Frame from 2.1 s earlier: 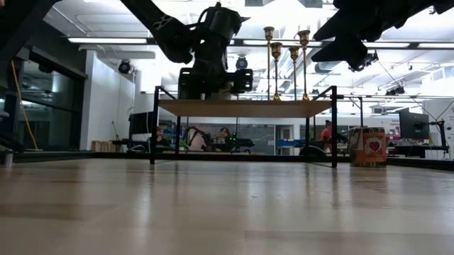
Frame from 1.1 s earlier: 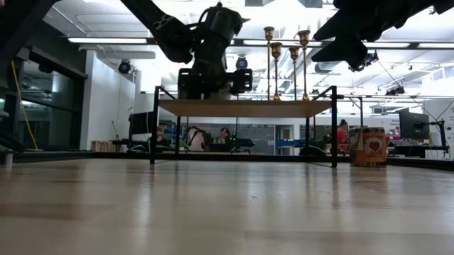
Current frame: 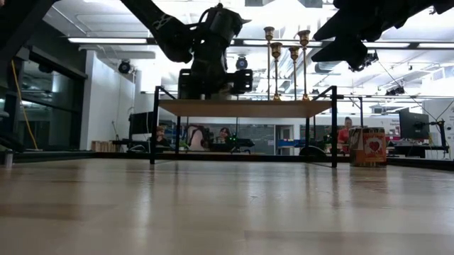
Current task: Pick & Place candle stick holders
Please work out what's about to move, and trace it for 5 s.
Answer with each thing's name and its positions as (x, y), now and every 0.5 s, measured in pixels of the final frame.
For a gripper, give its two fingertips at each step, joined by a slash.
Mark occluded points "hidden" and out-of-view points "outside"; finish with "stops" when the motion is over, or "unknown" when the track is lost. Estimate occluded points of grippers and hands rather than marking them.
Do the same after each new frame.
robot's left gripper: (207, 92)/(233, 92) (208, 94)/(236, 94) (209, 93)/(237, 95) (208, 90)/(237, 95) (209, 79)/(238, 86) (192, 54)/(218, 62) (166, 49)/(188, 49) (159, 40)/(163, 38) (141, 38)/(142, 37) (125, 34)/(125, 33) (111, 25)/(110, 24)

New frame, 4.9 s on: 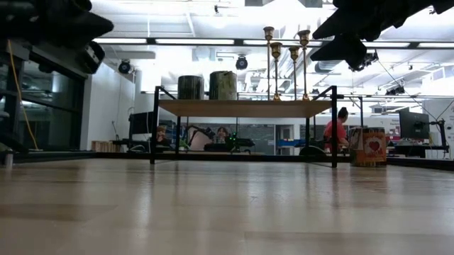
robot's left gripper: (112, 24)/(111, 23) (109, 32)/(108, 31) (106, 27)/(105, 26) (100, 33)/(98, 32) (98, 50)/(96, 49) (101, 56)/(100, 55) stops
robot's right gripper: (312, 38)/(310, 58) (312, 38)/(310, 58) (312, 38)/(310, 58) (312, 38)/(310, 58) (312, 38)/(310, 58) (312, 38)/(310, 58) (312, 38)/(310, 58) (312, 38)/(310, 58) (312, 37)/(310, 57) (315, 44)/(319, 69) (346, 94)/(364, 112)

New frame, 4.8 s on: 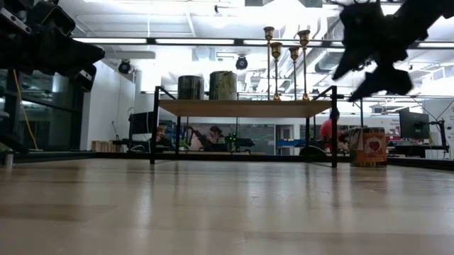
robot's right gripper: (332, 80)/(346, 100) (362, 103)/(386, 116) (385, 104)/(412, 110) (382, 107)/(400, 109) (389, 102)/(384, 102) (384, 104)/(374, 103) (383, 115)/(377, 116) (368, 114)/(395, 119) (361, 115)/(400, 119) (358, 114)/(398, 119) (353, 118)/(392, 123)

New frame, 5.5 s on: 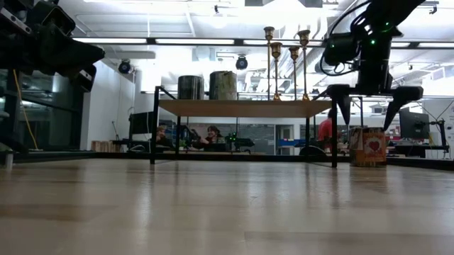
tin can with orange heart label: (368, 147) (368, 147) (374, 145) (381, 143) (386, 137) (389, 127) (385, 122) (376, 116) (341, 102) (262, 72) (204, 53)
robot's right gripper: (350, 126)/(386, 131) (352, 135)/(388, 138) (356, 140)/(390, 142) (357, 140)/(390, 141) (369, 129)/(408, 129) (370, 119)/(411, 120) (360, 110)/(399, 116) (357, 107)/(393, 116) (324, 87)/(360, 102) (241, 51)/(277, 71) (187, 25)/(222, 50)

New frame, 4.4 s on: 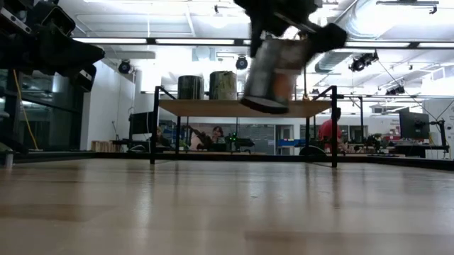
tin can with orange heart label: (274, 76) (216, 57) (204, 55) (222, 57) (226, 57) (226, 57) (226, 56) (223, 55) (218, 52) (215, 50) (213, 48)
robot's left gripper: (101, 57)/(100, 56) (101, 57)/(100, 56) (101, 57)/(100, 56) (100, 56)/(99, 55) (101, 56)/(100, 55) (104, 59)/(103, 58) (108, 61)/(107, 60) (123, 83)/(112, 66) (143, 81)/(127, 64) (193, 67)/(179, 49) (222, 61)/(216, 39)
robot's right gripper: (256, 58)/(293, 77) (194, 27)/(231, 51) (191, 36)/(226, 56) (209, 37)/(243, 58) (216, 34)/(238, 57) (220, 37)/(234, 56) (221, 35)/(234, 55) (221, 35)/(234, 55) (219, 33)/(233, 55) (210, 30)/(225, 52) (205, 25)/(218, 48)

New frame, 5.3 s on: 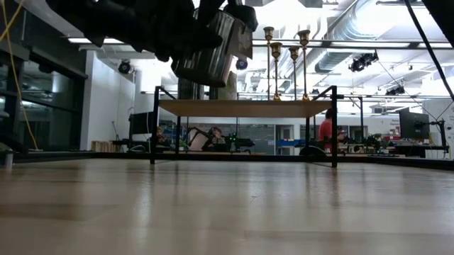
tin can with orange heart label: (209, 47) (205, 46) (200, 45) (194, 47) (187, 55) (179, 62) (185, 74) (187, 81) (185, 83) stops
robot's left gripper: (227, 68)/(223, 42) (226, 66)/(222, 42) (223, 72)/(223, 51) (195, 52)/(208, 41) (181, 50)/(199, 44) (179, 68)/(198, 61) (185, 81)/(205, 75) (187, 89)/(207, 85) (180, 89)/(201, 87) (179, 92)/(200, 90) (179, 94)/(202, 91)
robot's right gripper: (206, 23)/(219, 48) (206, 22)/(218, 48) (222, 24)/(232, 51) (254, 13)/(266, 35) (285, 29)/(294, 41) (311, 38)/(314, 41) (327, 51)/(327, 51) stops

